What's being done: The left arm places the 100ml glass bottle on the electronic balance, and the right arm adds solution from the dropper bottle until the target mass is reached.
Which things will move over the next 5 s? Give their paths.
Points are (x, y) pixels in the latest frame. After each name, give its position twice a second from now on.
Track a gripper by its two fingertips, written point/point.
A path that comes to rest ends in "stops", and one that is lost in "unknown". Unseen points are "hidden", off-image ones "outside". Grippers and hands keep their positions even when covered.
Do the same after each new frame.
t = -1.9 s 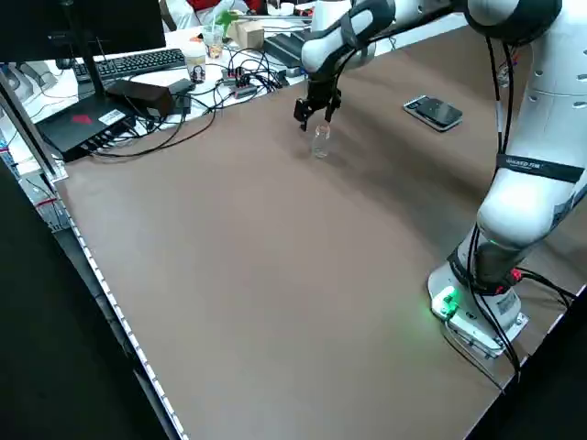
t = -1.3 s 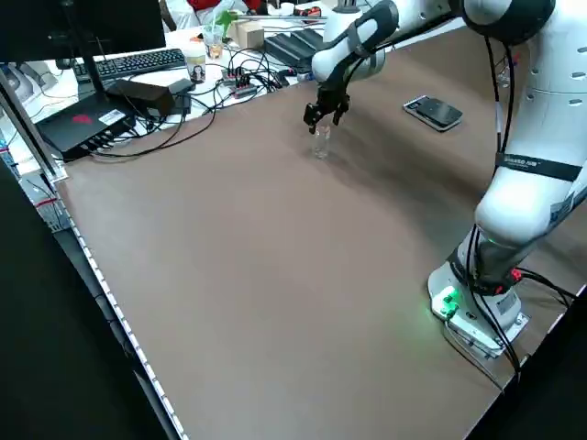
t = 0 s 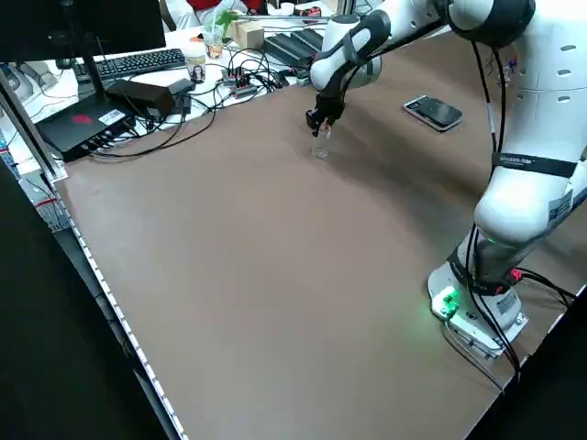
clear glass bottle: (321, 141) (321, 141) (321, 141) (321, 141) (325, 134) (357, 114) (401, 98) (416, 99) (431, 100) (438, 101) (439, 101)
left gripper: (316, 136)/(329, 127) (317, 136)/(330, 129) (317, 137)/(330, 129) (317, 137)/(330, 129) (321, 130)/(333, 122) (353, 108)/(365, 101) (398, 90)/(409, 84) (415, 90)/(425, 84) (432, 91)/(441, 84) (436, 86)/(446, 78) (431, 77)/(445, 67)

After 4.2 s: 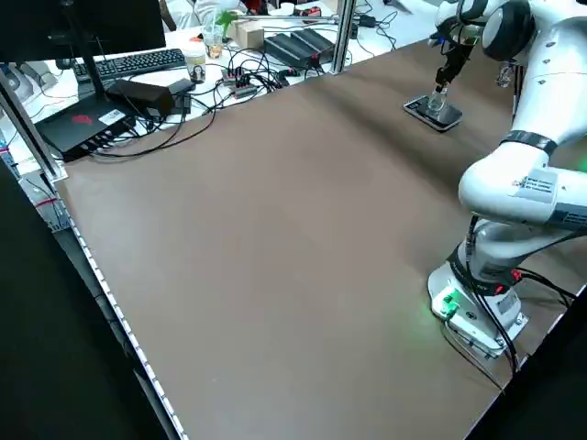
left gripper: (438, 91)/(448, 84) (434, 82)/(446, 73) (429, 73)/(444, 62) (382, 30)/(403, 20) (348, 30)/(373, 21) (315, 32)/(344, 25) (303, 28)/(334, 23) (306, 23)/(337, 20) (316, 21)/(347, 17) (319, 25)/(350, 22) (321, 30)/(352, 29)
right gripper: outside outside outside outside outside outside outside outside (521, 33)/(537, 40) (518, 39)/(533, 46) (514, 48)/(527, 53)

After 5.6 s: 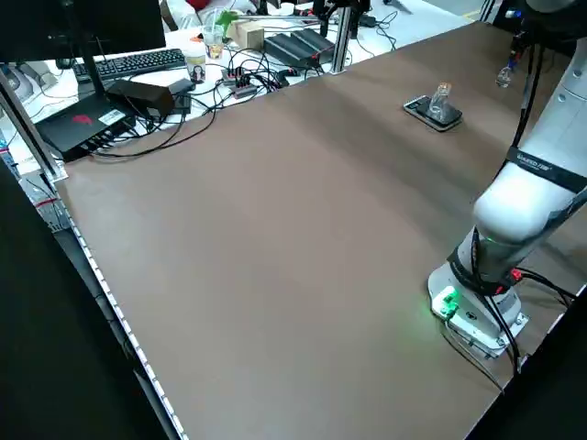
dropper with red bulb: (510, 68) (510, 68) (510, 68) (510, 68) (510, 68) (510, 68) (510, 68) (510, 67) (511, 64) (512, 60) (513, 56)
right gripper: (510, 58)/(519, 62) (511, 57)/(519, 61) (511, 56)/(519, 60) (512, 55)/(519, 59) (512, 55)/(519, 59) (512, 56)/(519, 59) (513, 56)/(519, 59) (513, 55)/(519, 58) (514, 52)/(520, 54) (515, 46)/(522, 49) (517, 41)/(524, 44)

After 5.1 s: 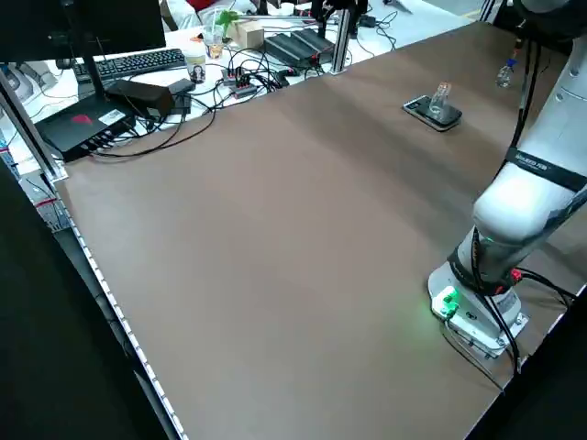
dropper with red bulb: (514, 55) (514, 53) (515, 51) (516, 49) (516, 47) (517, 44) (517, 43) (517, 42) (516, 41) (515, 39) (514, 37)
right gripper: (517, 40)/(524, 43) (518, 38)/(524, 41) (519, 36)/(525, 38) (519, 33)/(526, 36) (520, 31)/(526, 34) (521, 29)/(527, 32) (521, 27)/(527, 30) (521, 26)/(527, 29) (520, 26)/(526, 28) (519, 24)/(525, 26) (517, 22)/(524, 24)

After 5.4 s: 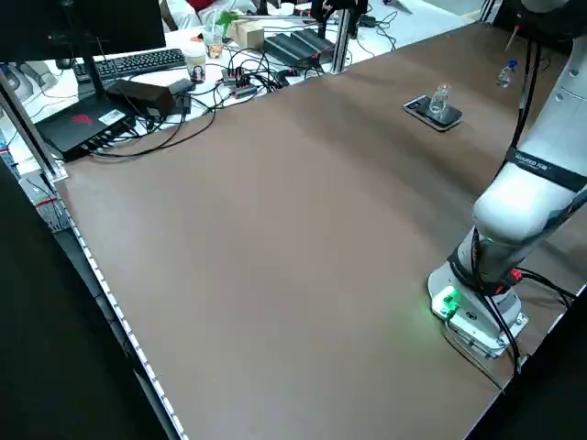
dropper with red bulb: (514, 35) (505, 36) (496, 37) (487, 40) (478, 42) (469, 47) (462, 54) (456, 62) (455, 67) stops
right gripper: (516, 20)/(523, 23) (508, 21)/(514, 24) (500, 22)/(506, 25) (491, 25)/(497, 28) (482, 28)/(488, 31) (474, 33)/(480, 35) (468, 39)/(474, 42) (463, 46)/(469, 49) (461, 52)/(467, 54) (459, 56)/(466, 59) (459, 56)/(465, 59)

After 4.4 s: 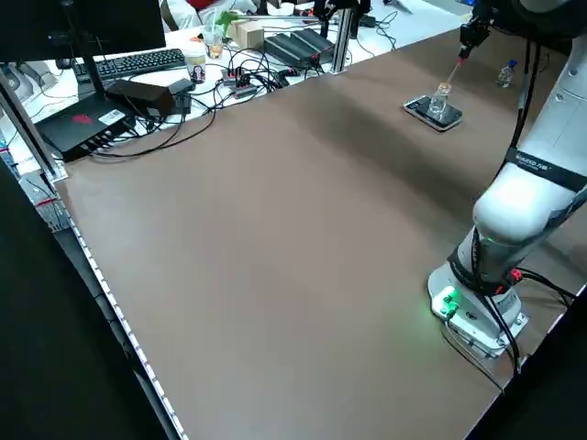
dropper with red bulb: (454, 71) (454, 71) (453, 71) (453, 71) (453, 71) (454, 71) (454, 70) (454, 69) (457, 56) (475, 41) (497, 26)
right gripper: (460, 56)/(466, 59) (459, 56)/(465, 59) (459, 57)/(465, 59) (459, 57)/(464, 60) (459, 56)/(464, 59) (459, 55)/(465, 58) (459, 55)/(465, 58) (460, 54)/(466, 57) (463, 40)/(470, 42) (480, 25)/(486, 28) (501, 11)/(507, 14)

